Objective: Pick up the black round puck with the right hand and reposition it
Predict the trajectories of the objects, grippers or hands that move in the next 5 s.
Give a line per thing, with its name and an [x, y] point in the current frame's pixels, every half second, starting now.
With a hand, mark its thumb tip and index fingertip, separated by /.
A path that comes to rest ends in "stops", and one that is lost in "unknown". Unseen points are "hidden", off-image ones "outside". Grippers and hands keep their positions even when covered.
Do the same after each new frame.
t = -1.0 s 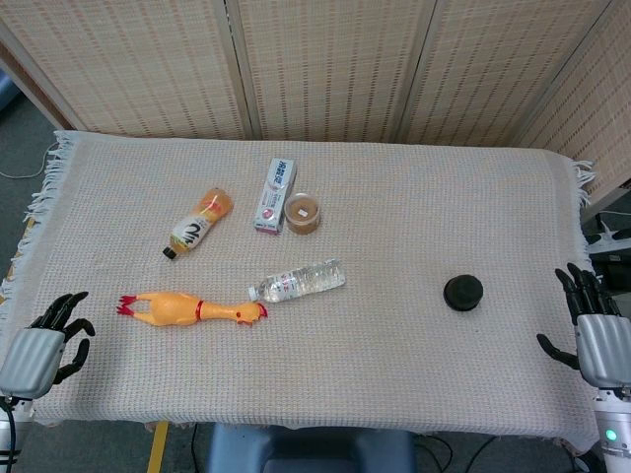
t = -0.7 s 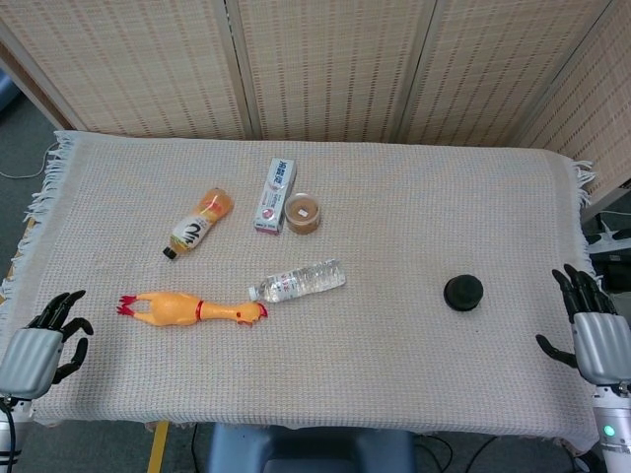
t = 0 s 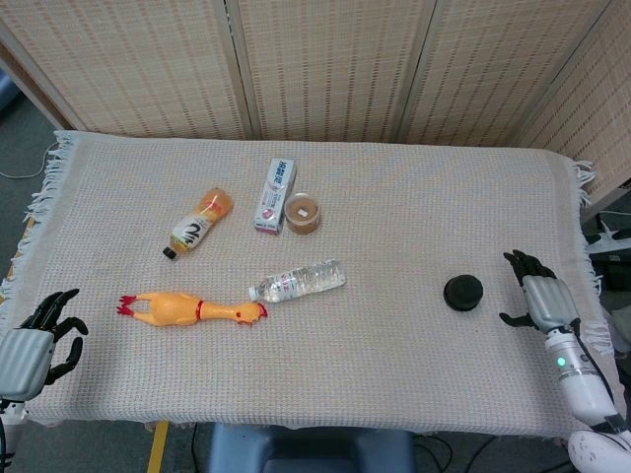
black round puck lid: [463, 292] [463, 292] [463, 292] [463, 292] [462, 293] [462, 282] [468, 262] [475, 254] [469, 255] [461, 263] [503, 256]
black round puck base: [461, 295] [461, 295] [461, 295] [461, 295] [460, 294] [460, 283] [466, 262] [471, 254] [467, 255] [458, 264] [501, 256]
right robot hand: [501, 315]/[505, 254] [467, 312]/[464, 254] [452, 314]/[449, 261] [456, 314]/[452, 269] [457, 313]/[455, 272] [456, 302]/[456, 264] [458, 281]/[462, 242] [461, 274]/[467, 233] [456, 276]/[461, 235] [446, 285]/[454, 240] [493, 277]/[495, 237]

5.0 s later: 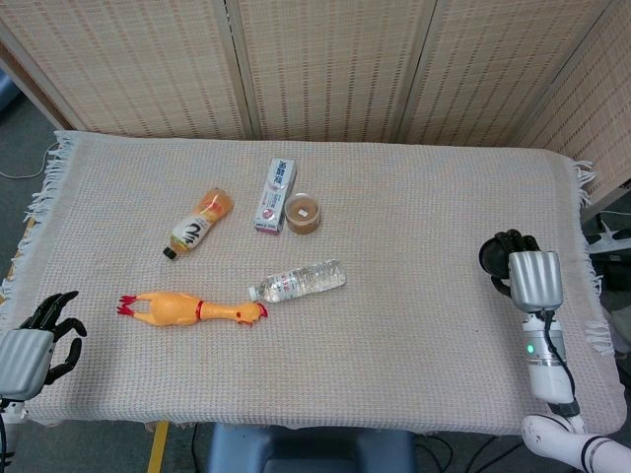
black round puck lid: [503, 256] [482, 260] [471, 290] [469, 292] [472, 300] [472, 301] [472, 301] [475, 294] [456, 297] [434, 319] [434, 320]
black round puck base: [501, 256] [479, 261] [470, 291] [468, 293] [470, 300] [470, 301] [470, 301] [471, 301] [471, 301] [471, 301] hidden
right robot hand: [493, 277]/[495, 237] [467, 281]/[475, 239] [465, 310]/[465, 271] [464, 312]/[462, 275] [468, 320]/[462, 282] [469, 320]/[462, 277] [468, 316]/[462, 281] [469, 309]/[465, 276] [453, 310]/[449, 280] [431, 330]/[421, 300] [444, 333]/[420, 269]

